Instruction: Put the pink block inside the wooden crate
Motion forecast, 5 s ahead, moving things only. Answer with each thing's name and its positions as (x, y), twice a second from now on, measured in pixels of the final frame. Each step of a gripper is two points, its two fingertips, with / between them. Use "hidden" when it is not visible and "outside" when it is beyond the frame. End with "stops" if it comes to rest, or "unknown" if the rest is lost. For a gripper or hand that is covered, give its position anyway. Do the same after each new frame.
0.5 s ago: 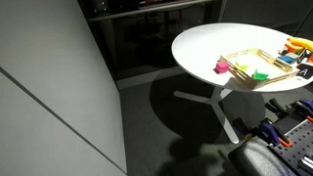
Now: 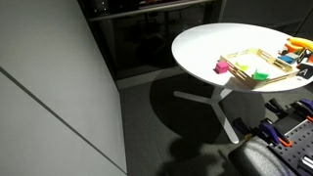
gripper: outside outside (302, 2)/(281, 6) (277, 9)/(259, 12) (258, 18)/(243, 22) (255, 21)/(240, 26) (255, 23)/(240, 27) (247, 35)/(233, 39) (237, 44)/(225, 50) (235, 51)/(222, 57) (231, 57)/(220, 63)

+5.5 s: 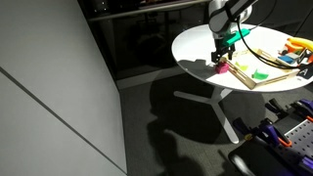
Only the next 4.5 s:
pink block: (222, 67) (222, 67) (222, 67) (222, 66) (223, 60) (229, 54) (237, 60) (245, 67) (249, 70) (249, 70)
gripper: (230, 60)/(219, 66) (230, 60)/(219, 67) (230, 62)/(219, 69) (228, 64)/(221, 69) (228, 56)/(221, 60) (237, 50)/(229, 54) (251, 52)/(242, 56) (259, 47)/(245, 53) (259, 40)/(243, 46) (261, 39)/(247, 45)

